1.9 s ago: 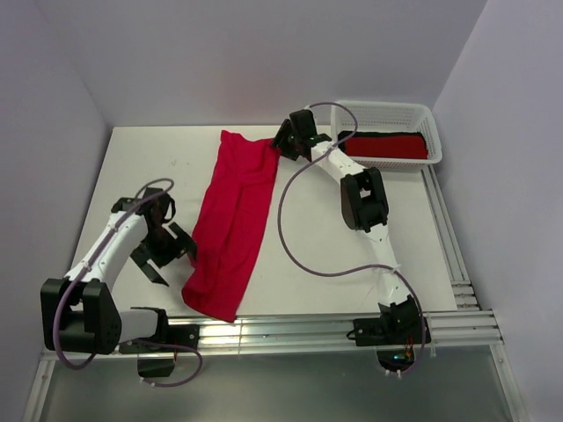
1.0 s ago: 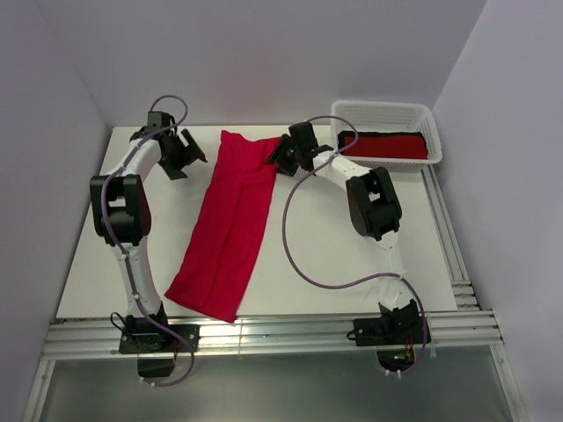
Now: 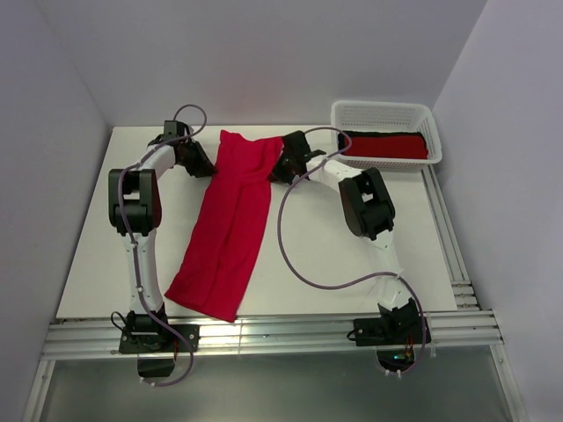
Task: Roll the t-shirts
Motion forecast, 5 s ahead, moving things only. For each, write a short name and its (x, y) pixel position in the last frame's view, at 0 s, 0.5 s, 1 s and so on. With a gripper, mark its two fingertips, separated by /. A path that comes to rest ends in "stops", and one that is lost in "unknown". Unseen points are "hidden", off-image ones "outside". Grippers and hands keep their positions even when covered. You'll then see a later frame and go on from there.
red t-shirt: (230, 226) (233, 219) (239, 213) (241, 211) (241, 211) (241, 211) (241, 211) (245, 211) (255, 213) (264, 221) (264, 221)
robot's left gripper: (215, 174)/(218, 172) (219, 171)/(219, 171) (227, 164)/(227, 164) (209, 165)/(221, 151) (185, 238)/(201, 225) (177, 259)/(194, 248) (177, 259)/(194, 248) (180, 265)/(196, 254) (202, 268)/(220, 255) (226, 299)/(245, 288) (222, 306)/(238, 298)
robot's right gripper: (269, 179)/(269, 179) (272, 166)/(272, 166) (282, 161)/(284, 163) (287, 163)/(300, 172) (258, 251)/(275, 256) (240, 295)/(251, 297) (235, 292)/(252, 297) (251, 291)/(251, 291) (289, 296)/(289, 296) (295, 305)/(310, 307) (300, 300)/(312, 302)

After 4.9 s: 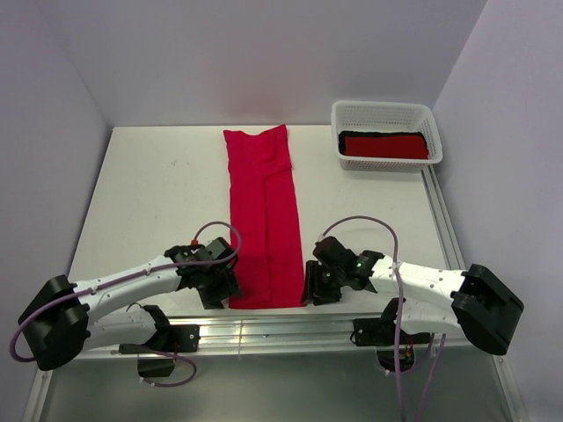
red t-shirt: (264, 221) (264, 221) (264, 219) (265, 216) (265, 212) (264, 207) stops
robot's left gripper: (223, 305)/(240, 297) (228, 304)/(235, 300) (236, 301)/(236, 301) (241, 294)/(241, 294) (238, 279)/(238, 279) (233, 264)/(233, 264) (233, 262)/(233, 262) (236, 256)/(238, 254) (225, 239)/(231, 230) (220, 266)/(234, 252) (231, 278)/(245, 262)
robot's right gripper: (301, 302)/(314, 303) (299, 298)/(306, 299) (304, 301)/(304, 301) (308, 291)/(308, 291) (305, 272)/(305, 272) (303, 260)/(303, 260) (301, 252)/(302, 252) (298, 244)/(305, 246) (299, 227)/(307, 230) (304, 254)/(319, 260) (301, 262)/(315, 271)

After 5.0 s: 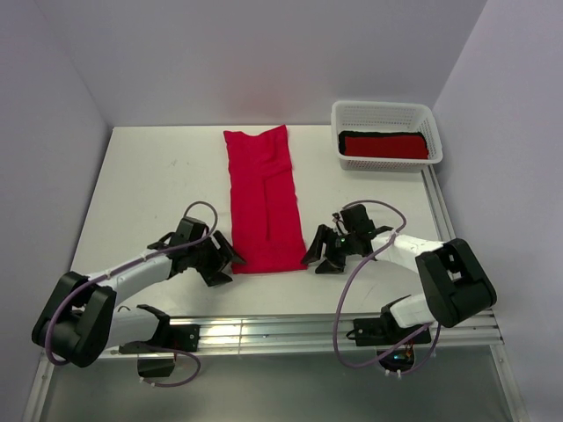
robot's left gripper: (231, 278)/(245, 262) (237, 274)/(247, 260) (238, 272)/(246, 262) (240, 270)/(241, 269) (240, 272)/(240, 272) (240, 286)/(240, 286) (239, 272)/(239, 272) (239, 275)/(239, 275) (240, 262)/(240, 262) (239, 251)/(239, 251) (239, 242)/(239, 242)
robot's right gripper: (301, 262)/(315, 271) (298, 260)/(309, 269) (302, 264)/(303, 265) (303, 264)/(303, 264) (305, 267)/(305, 267) (307, 267)/(307, 267) (308, 258)/(308, 258) (308, 261)/(308, 261) (309, 252)/(309, 252) (305, 236)/(305, 236) (303, 227)/(304, 228)

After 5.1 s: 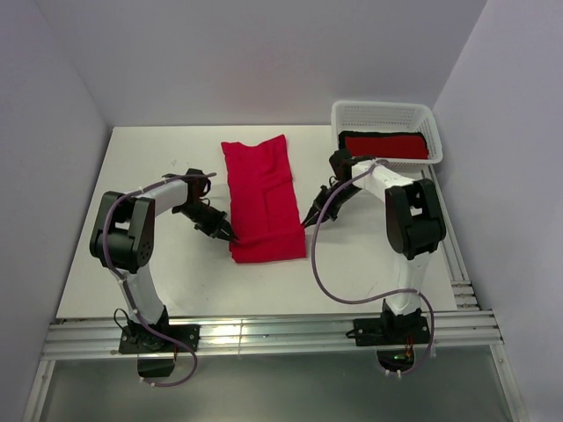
red t-shirt: (263, 203) (263, 203) (263, 203) (263, 203) (262, 200) (262, 200) (263, 201) (263, 201) (263, 201) (262, 203) (261, 220)
robot's left gripper: (239, 242)/(239, 242) (230, 240)/(244, 217) (242, 226)/(248, 218) (265, 236)/(265, 236) (255, 238)/(255, 238) (256, 238)/(256, 238) (253, 253)/(253, 253) (230, 252)/(244, 243) (234, 254)/(247, 246) (239, 253)/(240, 253) (241, 276)/(242, 275)
robot's right gripper: (302, 225)/(304, 227) (299, 213)/(305, 219) (295, 222)/(295, 222) (271, 235)/(271, 235) (273, 234)/(273, 234) (271, 236)/(271, 236) (280, 251)/(280, 251) (293, 239)/(305, 245) (292, 243)/(303, 251) (298, 253)/(298, 253) (304, 269)/(304, 269)

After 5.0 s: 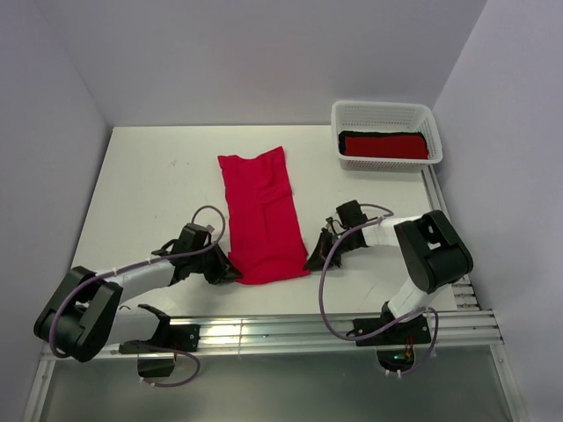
red t-shirt: (261, 220) (266, 224) (265, 220) (264, 215) (264, 211) (264, 208) stops
robot's left gripper: (241, 276)/(242, 276) (243, 279)/(244, 278) (240, 264)/(240, 264) (239, 247)/(240, 247) (237, 237)/(237, 236) (234, 237)/(237, 229) (225, 224)/(233, 203) (240, 221)/(251, 212) (256, 238)/(259, 237) (253, 229)/(255, 228) (245, 228)/(246, 227)
robot's right gripper: (304, 269)/(304, 269) (309, 270)/(309, 270) (307, 266)/(307, 266) (305, 237)/(305, 237) (301, 226)/(301, 226) (300, 219)/(302, 221) (302, 201)/(310, 213) (306, 211)/(306, 212) (285, 237)/(285, 237) (275, 223)/(275, 223) (275, 223)/(275, 223)

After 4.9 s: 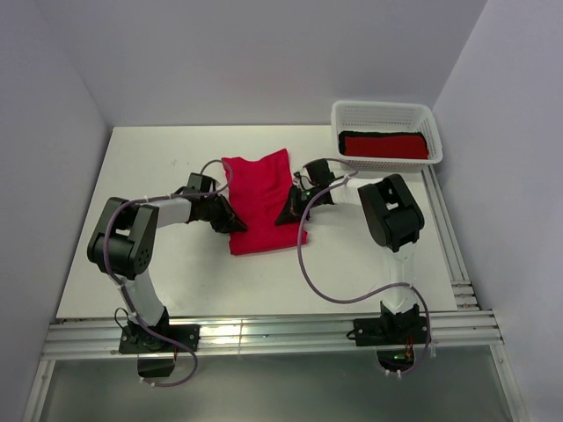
robot's left gripper: (245, 229)/(246, 227) (239, 206)/(241, 205) (262, 243)/(263, 242) (251, 239)/(253, 238) (255, 218)/(256, 217) (249, 227)/(251, 225) (231, 221)/(242, 214) (228, 220)/(240, 214) (230, 222)/(241, 217) stops
robot's right gripper: (276, 223)/(276, 223) (277, 212)/(277, 212) (274, 239)/(274, 239) (281, 234)/(281, 234) (263, 214)/(263, 214) (271, 223)/(271, 223) (282, 219)/(298, 232) (268, 249)/(282, 270) (258, 236)/(263, 260) (266, 234)/(269, 253) (275, 248)/(275, 248)

